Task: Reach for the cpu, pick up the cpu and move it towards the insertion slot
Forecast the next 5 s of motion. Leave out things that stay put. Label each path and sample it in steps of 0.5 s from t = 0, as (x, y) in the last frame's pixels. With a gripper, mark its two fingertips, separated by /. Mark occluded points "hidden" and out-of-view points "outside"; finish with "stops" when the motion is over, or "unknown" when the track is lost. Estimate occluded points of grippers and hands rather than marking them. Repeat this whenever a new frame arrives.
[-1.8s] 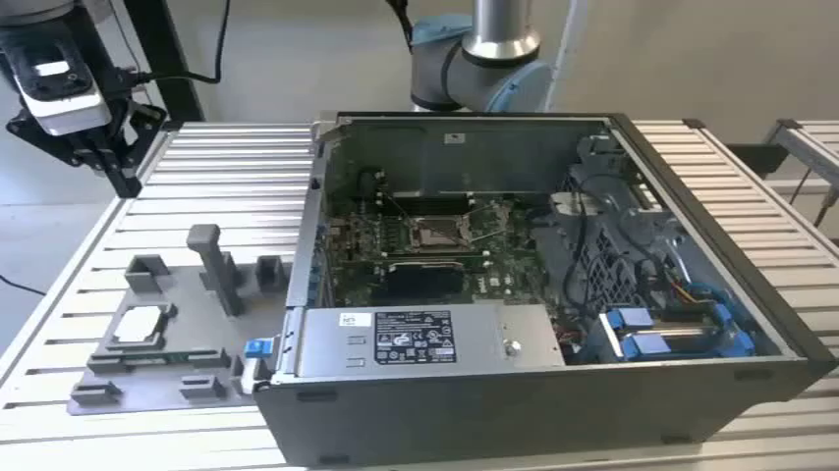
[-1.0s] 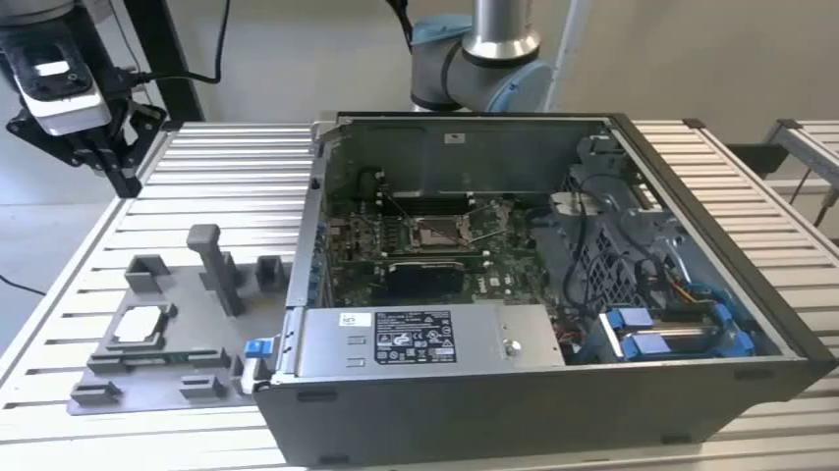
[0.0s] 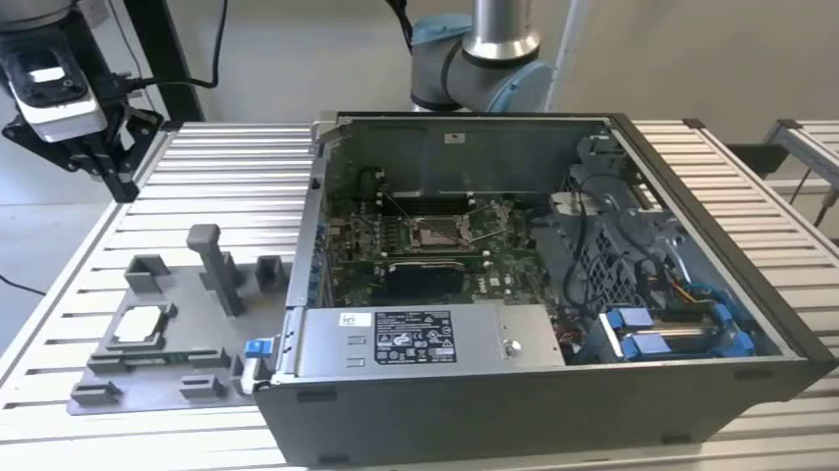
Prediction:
gripper: (125, 192)/(125, 192) (111, 197)/(111, 197) (96, 203)/(96, 203) (89, 206)/(89, 206) (89, 206)/(89, 206) (129, 197)/(35, 197) (129, 197)/(35, 197) (129, 198)/(35, 198) (130, 200)/(37, 201) (132, 203)/(39, 203) (133, 206)/(41, 207)

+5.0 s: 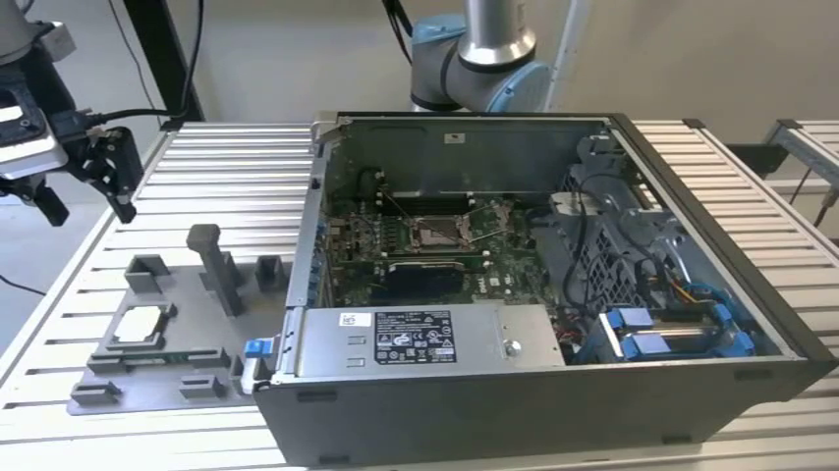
gripper: (133, 206)/(41, 207) (135, 209)/(44, 210) (137, 215)/(47, 216) (139, 219)/(50, 220) (141, 223)/(52, 224) (142, 227)/(54, 228) (143, 231)/(56, 232) (145, 234)/(58, 236) (146, 238)/(60, 240) (147, 242)/(61, 243) (148, 245)/(63, 247)

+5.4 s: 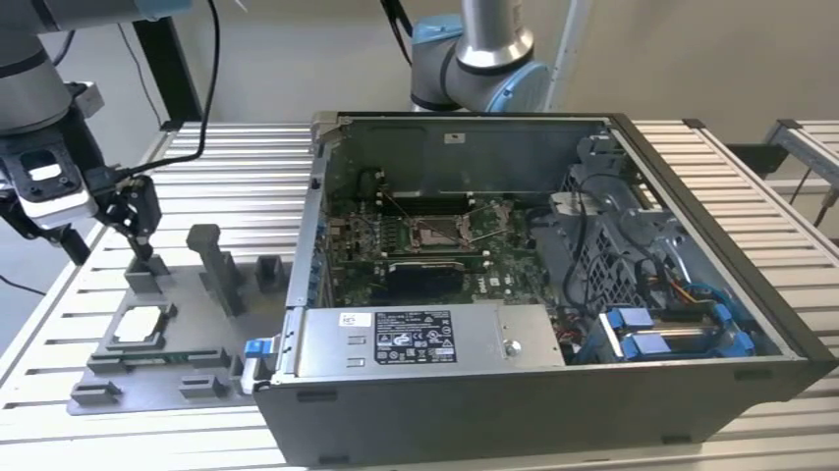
gripper: (148, 245)/(63, 247) (149, 246)/(64, 248) (149, 248)/(64, 249) (150, 250)/(66, 251) (151, 252)/(67, 253) (151, 253)/(68, 255) (152, 255)/(69, 257) (152, 259)/(69, 261) (153, 264)/(70, 266) stops

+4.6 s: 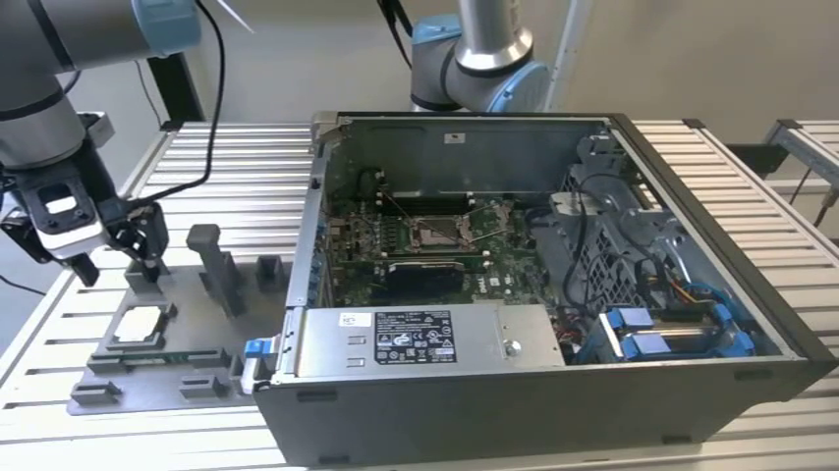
gripper: (155, 267)/(72, 269) (155, 269)/(74, 271) (156, 270)/(75, 273) (156, 271)/(75, 273) (157, 272)/(76, 274) (158, 279)/(77, 281) (158, 286)/(78, 288) (161, 292)/(81, 293) (162, 296)/(83, 297) stops

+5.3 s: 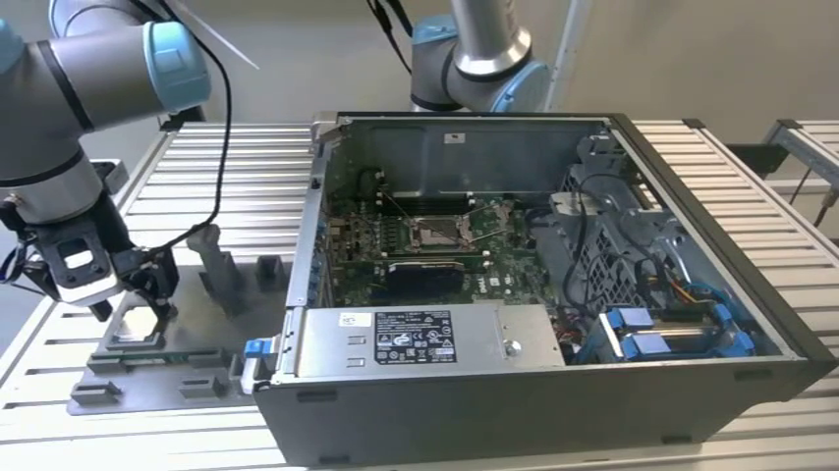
silver square CPU: (139, 323) (139, 323) (139, 323) (139, 323) (139, 323) (139, 323) (138, 323) (138, 323) (136, 321) (132, 315) (124, 305)
gripper: (163, 303)/(85, 305) (163, 305)/(86, 306) (164, 307)/(87, 308) (165, 308)/(88, 310) (165, 309)/(89, 311) (165, 309)/(89, 311) (131, 316)/(131, 316) (131, 316)/(131, 316) (131, 315)/(131, 315) (127, 309)/(127, 309) (122, 302)/(122, 302)

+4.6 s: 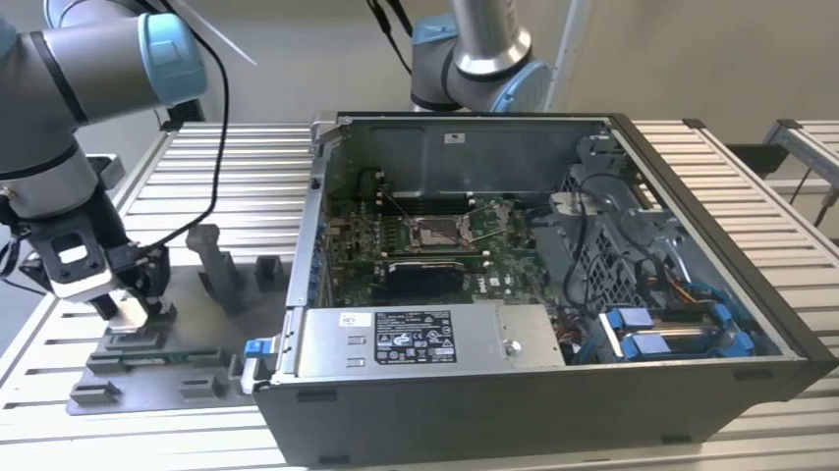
silver square CPU: (131, 314) (122, 303) (113, 292) (105, 282) (96, 271) (87, 260) (77, 246) (64, 232) (54, 217) (41, 200) (36, 194)
gripper: (126, 308)/(126, 308) (121, 300)/(121, 300) (113, 289)/(113, 289) (105, 277)/(105, 277) (96, 264)/(96, 264) (88, 252)/(88, 252) (82, 242)/(82, 242) (73, 228)/(73, 228) (62, 212)/(62, 212) (50, 194)/(50, 194) (47, 189)/(47, 189)

